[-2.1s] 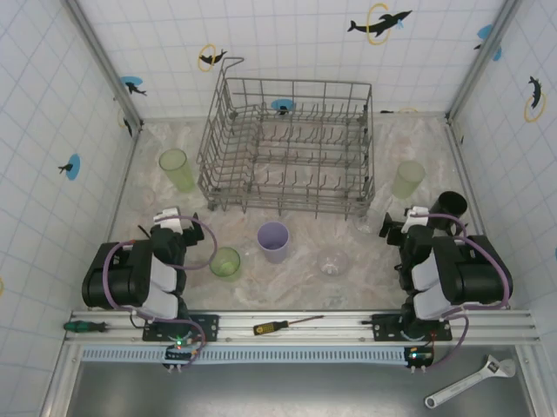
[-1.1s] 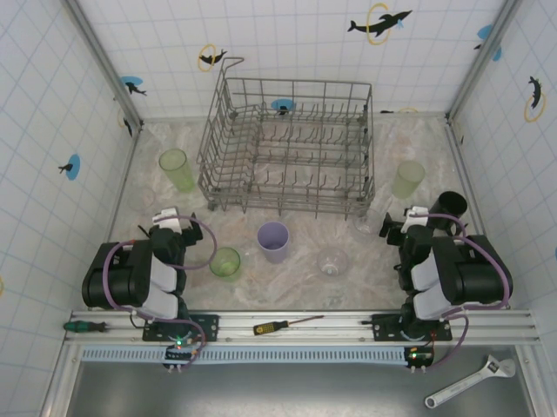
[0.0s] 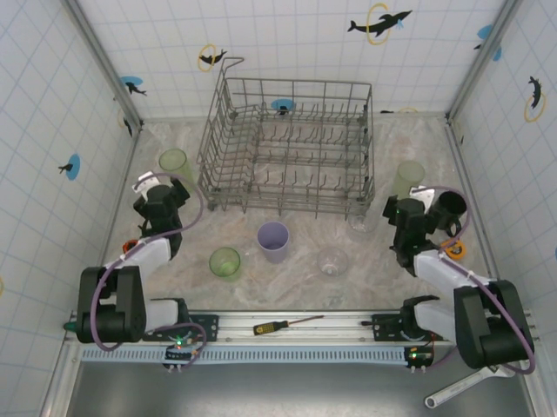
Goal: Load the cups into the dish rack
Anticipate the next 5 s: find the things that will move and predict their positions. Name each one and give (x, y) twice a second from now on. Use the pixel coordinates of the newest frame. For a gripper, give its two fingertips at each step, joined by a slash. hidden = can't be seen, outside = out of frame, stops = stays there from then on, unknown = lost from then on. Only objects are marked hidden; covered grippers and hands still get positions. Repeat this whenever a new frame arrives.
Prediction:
purple plastic cup: (273, 242) (273, 242) (273, 242) (273, 242) (273, 242) (272, 242) (281, 228) (290, 213) (294, 187) (298, 158) (301, 128)
robot's left gripper: (145, 195)/(171, 179) (141, 184)/(167, 165) (168, 178)/(197, 164) (215, 201)/(245, 197) (239, 228)/(265, 230) (248, 239)/(264, 240) (259, 235)/(260, 235) (272, 213)/(274, 214) (291, 185)/(292, 186) (305, 159)/(307, 159) (288, 126)/(290, 126)
robot's right gripper: (397, 197)/(429, 207) (400, 193)/(431, 205) (396, 196)/(428, 208) (390, 200)/(421, 213) (389, 203)/(420, 216) (387, 197)/(418, 210) (386, 197)/(418, 210) (387, 197)/(419, 209) (388, 196)/(420, 206) (383, 175)/(415, 184) (366, 153)/(394, 164)

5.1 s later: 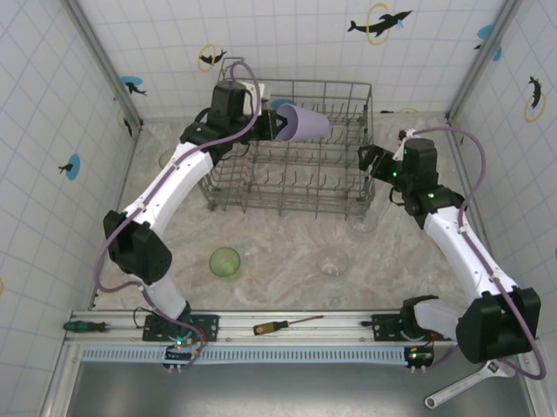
purple plastic cup: (302, 123) (302, 123) (301, 123) (302, 123) (307, 123) (311, 124) (299, 120) (282, 116) stops
robot's left gripper: (286, 123)/(287, 123) (281, 135)/(282, 135) (285, 123)/(285, 123) (287, 125)/(288, 125) (292, 132)/(293, 132) (286, 145)/(297, 140) (263, 131)/(282, 131) (231, 137)/(259, 139) (227, 141)/(256, 143) stops
robot's right gripper: (360, 150)/(387, 161) (339, 131)/(353, 146) (324, 125)/(331, 144) (315, 113)/(317, 131) (310, 103)/(309, 116) (319, 101)/(322, 114) (325, 82)/(336, 93) (278, 88)/(297, 89) (277, 97)/(297, 93) (274, 94)/(294, 90) (273, 95)/(293, 90)

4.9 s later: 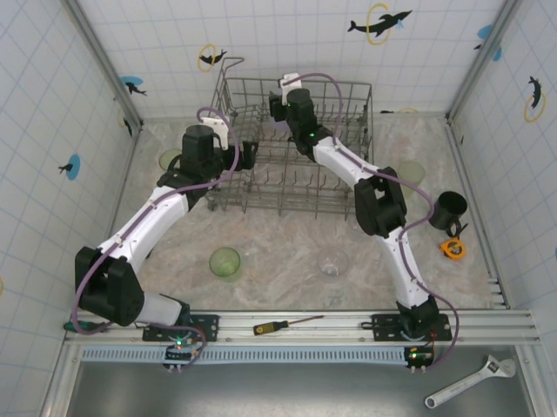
purple plastic cup: (282, 113) (282, 123) (282, 129) stops
robot's left gripper: (228, 143)/(256, 145) (228, 143)/(256, 145) (227, 143)/(256, 145) (227, 143)/(256, 145) (225, 143)/(254, 144) (224, 142)/(254, 143) (213, 159)/(244, 158) (203, 195)/(235, 190) (202, 227)/(231, 224) (206, 252)/(225, 251) (210, 263)/(221, 263)
robot's right gripper: (272, 92)/(293, 88) (272, 106)/(292, 101) (268, 111)/(291, 106) (264, 113)/(291, 107) (268, 85)/(300, 81) (296, 123)/(329, 120) (314, 144)/(347, 143) (309, 149)/(340, 146) (307, 151)/(339, 149) (308, 158)/(339, 156) (308, 159)/(339, 157)

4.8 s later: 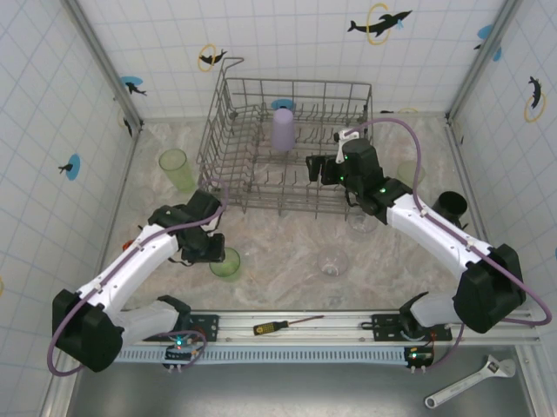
short green translucent cup: (225, 264) (231, 263) (243, 240) (255, 216) (268, 192) (281, 165) (293, 143) (299, 137) (304, 136) (307, 139) (308, 140)
robot's left gripper: (208, 258)/(223, 257) (217, 263)/(218, 263) (223, 253)/(224, 253) (237, 220)/(238, 220) (253, 186)/(254, 186) (270, 147)/(271, 147) (275, 148)/(275, 148) (285, 137)/(286, 137) (292, 135)/(292, 135) (296, 138)/(296, 138) (297, 141)/(298, 141)
robot's right gripper: (308, 159)/(339, 157) (308, 163)/(339, 161) (311, 163)/(342, 161) (315, 160)/(346, 159) (319, 164)/(350, 163) (320, 163)/(350, 164) (329, 152)/(353, 161) (324, 141)/(337, 158) (322, 128)/(325, 148) (318, 126)/(317, 146) (321, 123)/(317, 139)

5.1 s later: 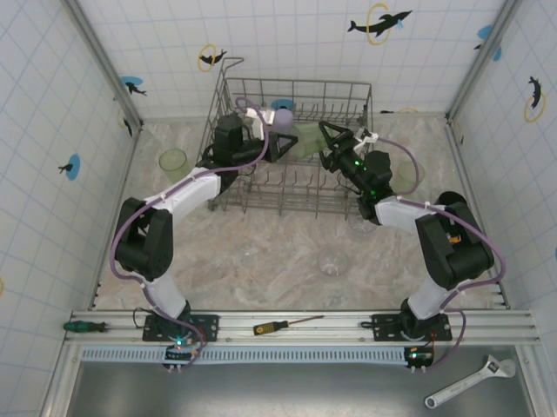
short green translucent cup: (308, 140) (311, 134) (317, 120) (321, 112) (321, 112) (321, 114) (320, 118) (316, 129) (316, 136) stops
robot's left gripper: (297, 140)/(298, 141) (290, 144)/(303, 146) (272, 140)/(293, 146) (255, 151)/(280, 159) (249, 155)/(275, 163) (249, 158)/(275, 166) (249, 158)/(276, 167) (249, 159)/(276, 168) (249, 160)/(276, 168) (249, 158)/(275, 167) (248, 155)/(275, 163)
robot's right gripper: (321, 123)/(317, 139) (322, 121)/(319, 136) (330, 104)/(331, 118) (328, 90)/(339, 101) (320, 95)/(338, 102) (314, 100)/(333, 103) (310, 107)/(330, 108) (309, 117)/(328, 118) (304, 121)/(326, 121) (300, 110)/(329, 111) (308, 94)/(339, 96)

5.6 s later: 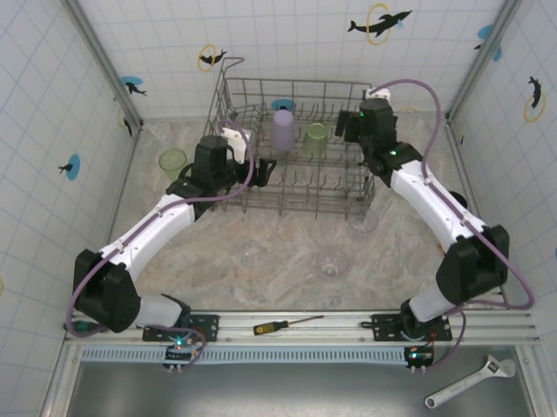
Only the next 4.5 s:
black mug: (448, 212) (448, 212) (448, 212) (448, 212) (448, 212) (448, 212) (450, 209) (457, 194) (440, 166) (406, 133)
robot's left gripper: (248, 154)/(275, 163) (248, 154)/(275, 163) (251, 155)/(278, 164) (251, 155)/(278, 164) (250, 154)/(278, 163) (250, 153)/(277, 162) (250, 153)/(278, 163) (251, 153)/(278, 163) (252, 154)/(279, 163) (263, 140)/(290, 145)
robot's right gripper: (344, 113)/(378, 117) (406, 137)/(441, 149) (420, 169)/(454, 182) (428, 193)/(458, 205) (428, 194)/(452, 202) (428, 199)/(444, 203) (435, 200)/(438, 200) (440, 199)/(442, 200) (453, 154)/(455, 155) (408, 121)/(410, 122)

